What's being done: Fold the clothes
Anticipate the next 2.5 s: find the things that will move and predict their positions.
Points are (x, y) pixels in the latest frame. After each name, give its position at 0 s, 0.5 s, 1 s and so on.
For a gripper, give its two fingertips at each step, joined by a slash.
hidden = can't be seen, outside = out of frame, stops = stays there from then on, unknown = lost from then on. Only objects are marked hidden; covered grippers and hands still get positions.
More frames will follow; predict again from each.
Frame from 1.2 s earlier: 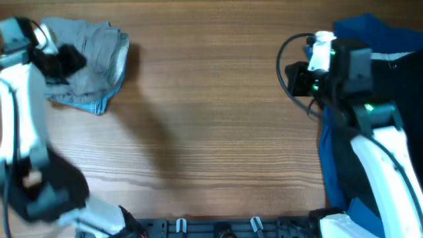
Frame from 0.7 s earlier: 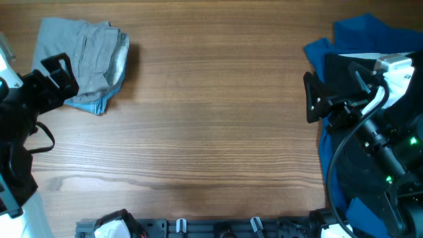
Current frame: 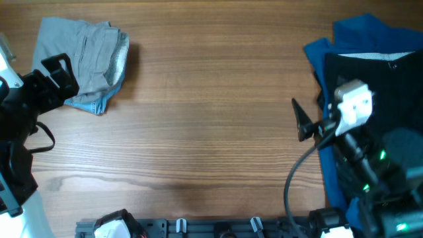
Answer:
robot's left gripper: (22, 75)/(67, 58) (23, 75)/(67, 58) (23, 75)/(67, 58) (40, 77)/(89, 66) (74, 123)/(115, 118) (114, 123)/(147, 126)
robot's right gripper: (289, 108)/(333, 86) (285, 130)/(322, 118) (281, 132)/(317, 120) stops

